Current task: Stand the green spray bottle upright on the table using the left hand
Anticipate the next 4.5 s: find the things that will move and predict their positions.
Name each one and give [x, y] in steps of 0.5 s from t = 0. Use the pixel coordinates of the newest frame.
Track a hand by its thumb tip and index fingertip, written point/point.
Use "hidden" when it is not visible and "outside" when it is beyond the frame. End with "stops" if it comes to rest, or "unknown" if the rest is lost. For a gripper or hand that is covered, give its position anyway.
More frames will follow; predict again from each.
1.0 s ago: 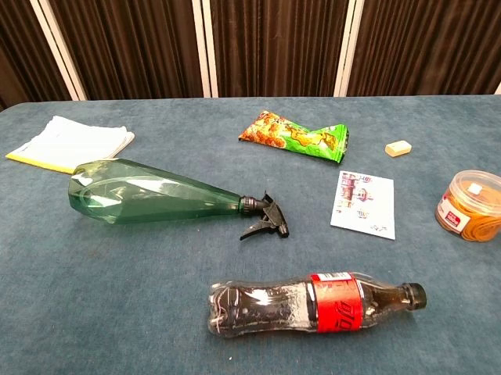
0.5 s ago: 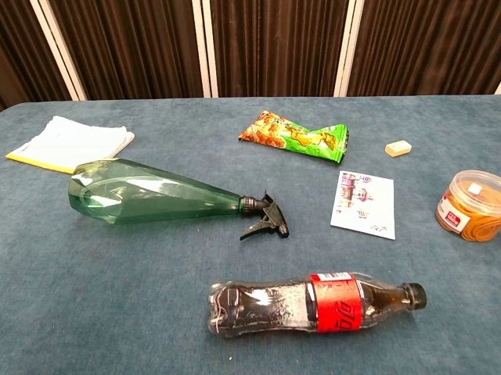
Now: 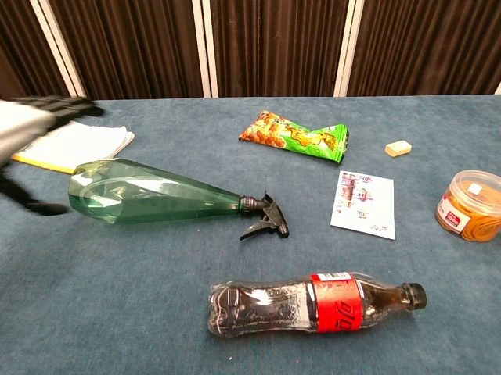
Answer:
green spray bottle: [167, 197] [170, 191] [177, 175] [165, 152] [113, 125] [92, 124] [97, 138] [98, 145] [92, 148] [89, 150]
left robot hand: [67, 209]/[103, 112] [183, 209]/[217, 140] [201, 196]/[221, 153] [188, 160]/[189, 124] [125, 108]/[99, 70] [100, 99]/[64, 58] [107, 119]/[74, 78] [113, 135]/[81, 89] [116, 155]/[84, 93] [87, 162]/[56, 104]

